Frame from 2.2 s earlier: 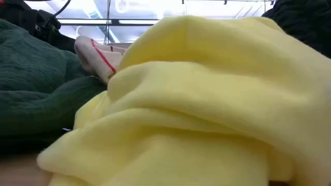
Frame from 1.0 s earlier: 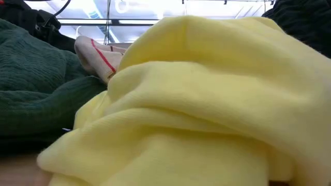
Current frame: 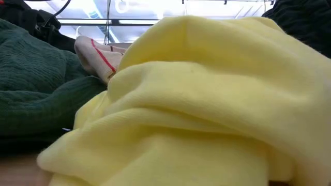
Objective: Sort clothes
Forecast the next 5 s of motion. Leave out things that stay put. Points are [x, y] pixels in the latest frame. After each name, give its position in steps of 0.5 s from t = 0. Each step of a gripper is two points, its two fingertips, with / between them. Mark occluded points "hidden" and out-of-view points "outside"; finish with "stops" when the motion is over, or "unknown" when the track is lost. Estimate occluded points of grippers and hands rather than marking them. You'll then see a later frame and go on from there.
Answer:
robot's right gripper: [252, 62]/[254, 64] [252, 62]/[254, 64] [252, 62]/[254, 64] [252, 61]/[254, 63] [252, 64]/[253, 67] [254, 71]/[256, 71] [257, 41]/[257, 43] [259, 11]/[258, 11] [242, 2]/[241, 9] [230, 47]/[226, 50] [201, 72]/[201, 73]

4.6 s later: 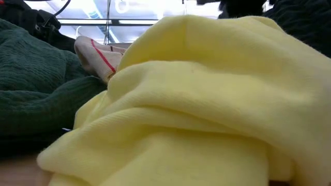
robot's right gripper: [223, 53]/[220, 56] [200, 61]/[200, 61] [208, 13]/[208, 13] [216, 37]/[215, 44] [208, 66]/[204, 71] [211, 77]/[210, 78] [171, 9]/[171, 9] outside [177, 26]/[179, 28] [178, 29]/[182, 32] outside/[172, 6]

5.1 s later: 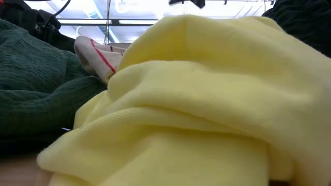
beige sock with red stripe: [106, 61] [106, 61] [107, 63] [114, 49] [130, 7] hidden hidden hidden hidden hidden hidden
robot's left gripper: [90, 51]/[86, 46] [90, 51]/[86, 46] [90, 51]/[86, 46] [90, 51]/[86, 46] [90, 51]/[86, 46] [90, 51]/[86, 46] [90, 51]/[86, 46] [90, 51]/[86, 46] [90, 51]/[86, 46] [90, 47]/[87, 41] [88, 24]/[85, 15]
robot's right gripper: outside outside/[156, 1] [139, 49]/[138, 57] [137, 43]/[137, 44] outside outside [186, 20]/[189, 22] [211, 24]/[215, 28] outside outside outside

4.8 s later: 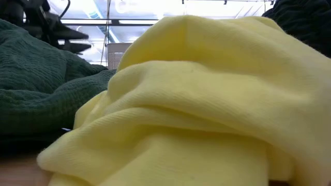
dark green garment: [52, 85] [52, 85] [52, 85] [52, 85] [52, 85] [52, 85] [52, 85] [71, 75] [95, 59] [114, 48] [131, 41]
robot's left gripper: [90, 46]/[87, 37] outside outside [148, 11]/outside [155, 47]/[158, 41] [147, 55]/[145, 52] [141, 73]/[138, 73] [151, 46]/[151, 46] outside outside outside
robot's right gripper: outside outside outside outside outside outside outside outside outside/[329, 0] outside/[324, 12] [323, 10]/[323, 24]

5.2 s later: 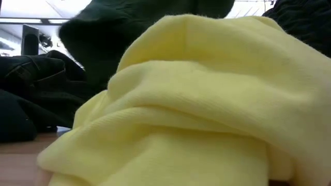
dark green garment: [141, 34] [129, 20] [122, 21] [154, 31] hidden hidden hidden hidden hidden hidden hidden
robot's left gripper: outside outside outside outside [154, 19]/[154, 19] [164, 48]/[164, 48] [158, 49]/[162, 46] [149, 10]/[151, 5] outside outside outside
robot's right gripper: [309, 14]/[312, 28] [276, 18]/[283, 31] [260, 22]/[268, 33] [258, 21]/[266, 32] [258, 18]/[265, 31] [254, 11]/[262, 25] [253, 4]/[261, 21] [253, 7]/[259, 22] [242, 12]/[245, 26] [237, 3]/[239, 19] outside

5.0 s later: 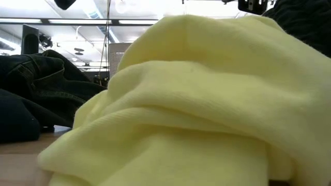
black garment: [305, 34] [305, 34] [304, 34] [304, 34] [286, 30] [268, 27] [246, 21] [220, 13] [210, 6] [202, 6] [168, 15]
robot's left gripper: outside [80, 12]/[76, 3] [79, 7]/outside [83, 2]/outside [86, 3]/outside [86, 19]/[81, 10] [82, 24]/[76, 14] [77, 20]/[70, 10] [69, 3]/outside [68, 5]/outside [68, 6]/outside
robot's right gripper: outside outside/[207, 3] [234, 39]/[236, 48] [256, 77]/[255, 83] [254, 34]/[254, 34] outside outside outside outside outside outside

